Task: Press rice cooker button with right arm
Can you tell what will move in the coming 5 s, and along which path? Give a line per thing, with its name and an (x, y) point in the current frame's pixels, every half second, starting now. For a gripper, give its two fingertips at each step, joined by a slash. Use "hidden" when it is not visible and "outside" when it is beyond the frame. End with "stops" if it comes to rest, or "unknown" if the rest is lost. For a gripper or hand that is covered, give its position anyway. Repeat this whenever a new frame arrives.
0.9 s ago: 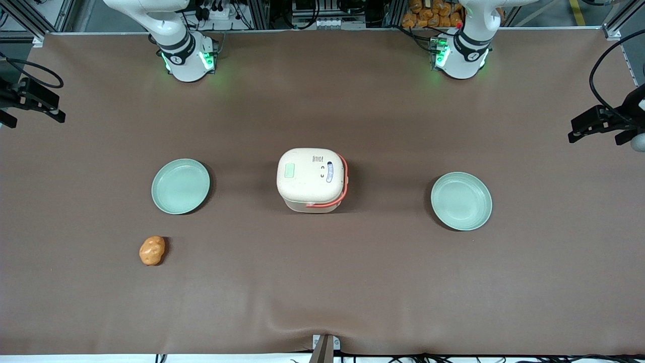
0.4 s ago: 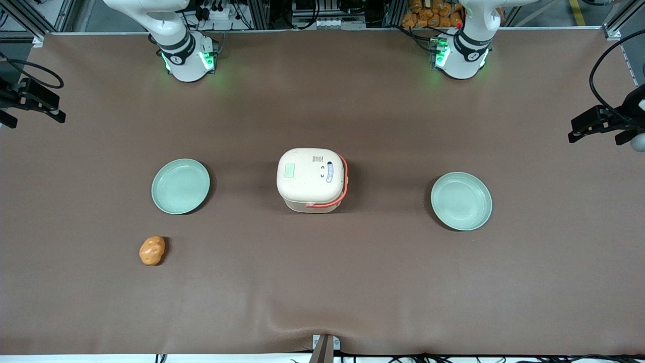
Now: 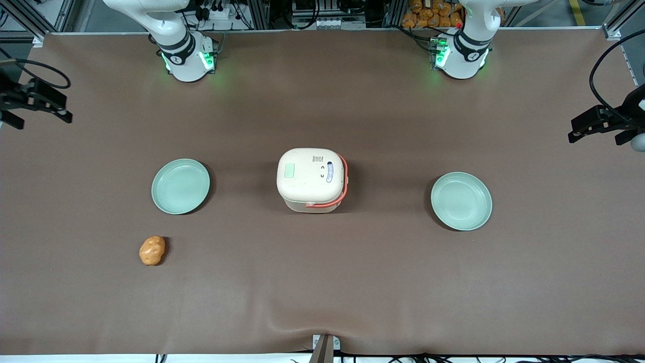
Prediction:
gripper: (25, 126)/(69, 120) (102, 146)/(143, 136) (192, 158)/(228, 151) (245, 168)/(273, 165) (280, 168)/(281, 168) (287, 167)/(288, 167) (287, 170)/(288, 170) (288, 171)/(288, 171) (288, 172)/(289, 172) (268, 161)/(279, 162) (180, 142)/(214, 142)

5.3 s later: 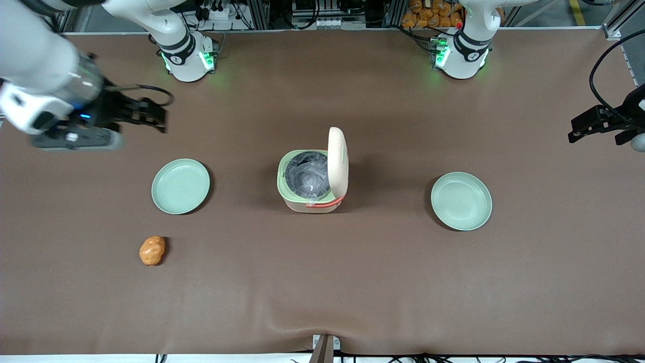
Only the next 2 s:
gripper: (122, 131)/(164, 129) (44, 123)/(88, 120) (53, 120)/(94, 117) (42, 113)/(83, 112) (41, 113)/(82, 111)

